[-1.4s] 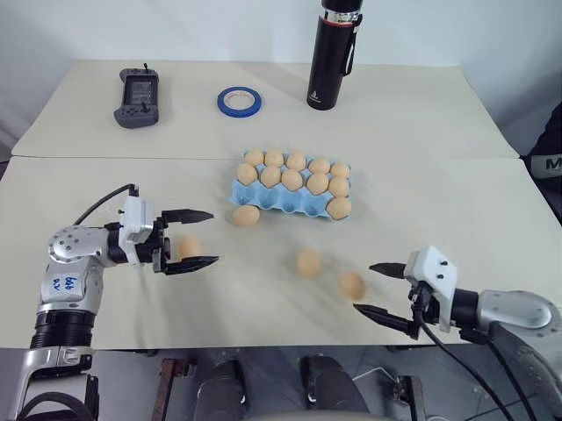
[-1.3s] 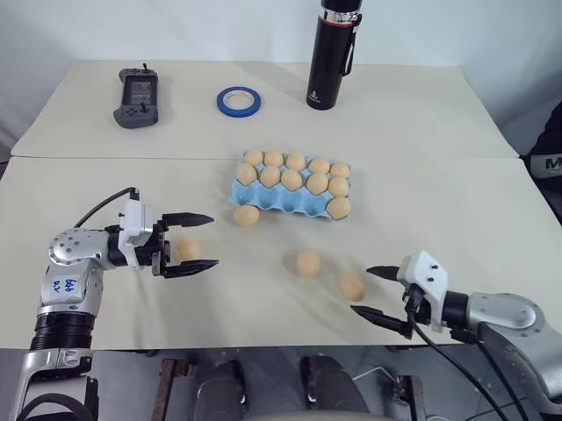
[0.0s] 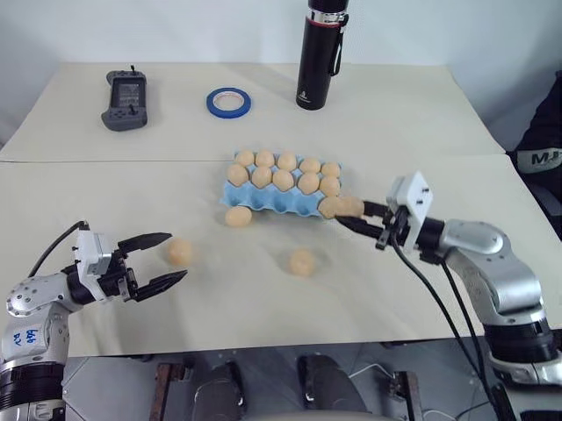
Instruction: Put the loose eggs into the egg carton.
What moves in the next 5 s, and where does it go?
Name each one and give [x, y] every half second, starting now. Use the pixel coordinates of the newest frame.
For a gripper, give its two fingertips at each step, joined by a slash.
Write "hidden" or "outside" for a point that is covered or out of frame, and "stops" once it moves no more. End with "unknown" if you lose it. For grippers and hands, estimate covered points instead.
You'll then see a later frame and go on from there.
brown egg: [349, 208] [308, 181] [302, 201] [304, 203] stops
brown egg: [301, 262] [302, 265] [298, 264] [299, 264] [299, 262] [300, 263] [301, 262] [304, 264] [315, 268] [317, 272] [306, 272]
left gripper: [172, 235]/[188, 271] [159, 232]/[178, 263] [158, 226]/[178, 259] [163, 218]/[182, 253] [175, 215]/[191, 253] [189, 217]/[198, 259] [185, 225]/[193, 268] [183, 228]/[192, 270] [182, 226]/[193, 268] stops
right gripper: [348, 200]/[335, 217] [309, 175]/[297, 192] [308, 185]/[294, 209] [327, 192]/[313, 227] [342, 236]/[330, 276] [316, 243]/[304, 282] [291, 239]/[280, 270] [285, 250]/[280, 266] [294, 243]/[291, 253] [333, 228]/[323, 265] [325, 254]/[318, 295]

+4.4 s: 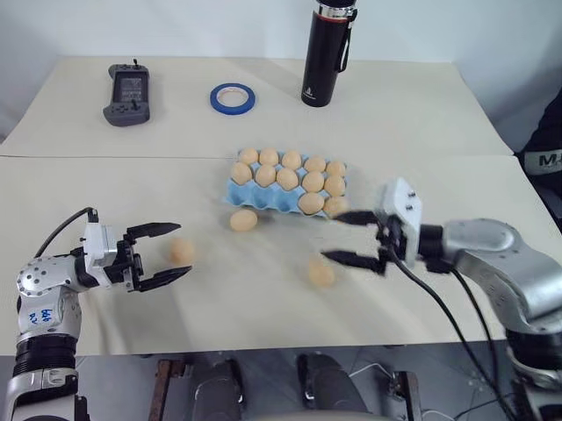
brown egg: [321, 273] [305, 271] [306, 267] [297, 235] [288, 204] [281, 192] stops
left gripper: [182, 226]/[192, 268] [180, 225]/[191, 268] [175, 229]/[187, 271] [174, 227]/[187, 268] [173, 225]/[188, 266] [169, 220]/[186, 260] [153, 217]/[176, 254] [118, 238]/[156, 268] [144, 215]/[185, 246] [196, 196]/[233, 225] [229, 202]/[261, 225]
right gripper: [331, 218]/[321, 253] [331, 257]/[325, 298] [305, 241]/[297, 277] [295, 215]/[287, 243] [285, 189]/[277, 209] [280, 177]/[271, 200] [303, 180]/[293, 215] [338, 199]/[336, 238] [349, 203]/[347, 241] stops

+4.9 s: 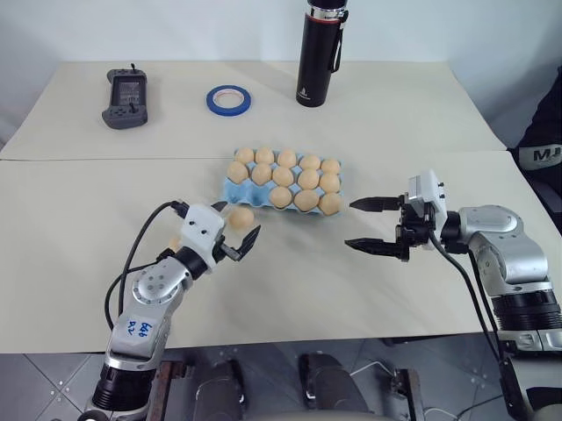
brown egg: [241, 218] [245, 219] [249, 219] [254, 209] [259, 202] [264, 194] [262, 194] [258, 194] [256, 194] [256, 194] [263, 193]
brown egg: [180, 246] [183, 246] [185, 245] hidden hidden hidden hidden hidden [177, 246] [172, 246] [188, 181]
left gripper: [227, 202]/[261, 225] [234, 205]/[260, 225] [240, 209]/[260, 225] [242, 196]/[265, 213] [244, 184]/[272, 205] [247, 173]/[279, 196] [215, 195]/[249, 221] [180, 210]/[214, 235] [161, 230]/[192, 251] [177, 232]/[196, 243] [194, 167]/[212, 182]

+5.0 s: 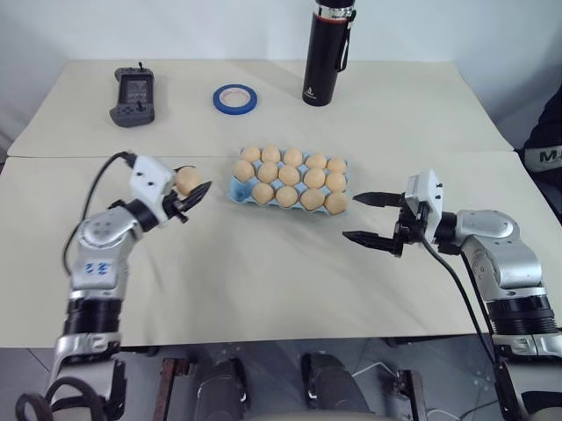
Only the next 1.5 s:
brown egg: [188, 181] [231, 179] [235, 183] [240, 187]
left gripper: [194, 167]/[212, 182] [234, 165]/[253, 183] [209, 176]/[229, 199] [183, 186]/[206, 215]

